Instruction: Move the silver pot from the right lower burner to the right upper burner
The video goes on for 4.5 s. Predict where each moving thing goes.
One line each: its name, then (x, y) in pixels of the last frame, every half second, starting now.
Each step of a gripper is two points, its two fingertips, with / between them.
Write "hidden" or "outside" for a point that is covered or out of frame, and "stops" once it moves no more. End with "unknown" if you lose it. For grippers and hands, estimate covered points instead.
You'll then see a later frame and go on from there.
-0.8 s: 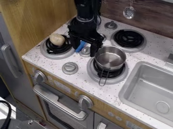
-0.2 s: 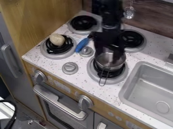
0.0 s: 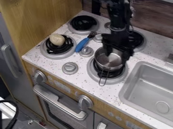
silver pot with wire handle: (110, 60) (110, 60) (109, 59) (120, 46) (131, 39) (133, 39) (132, 38) stops
black robot gripper: (108, 56)/(124, 64) (113, 64)/(127, 71) (116, 65)/(123, 69) (126, 54)/(129, 58) (136, 47)/(138, 50) (137, 47)/(139, 50) (137, 46)/(139, 48) (128, 44)/(136, 54) (123, 53)/(133, 62) (118, 61)/(131, 71)

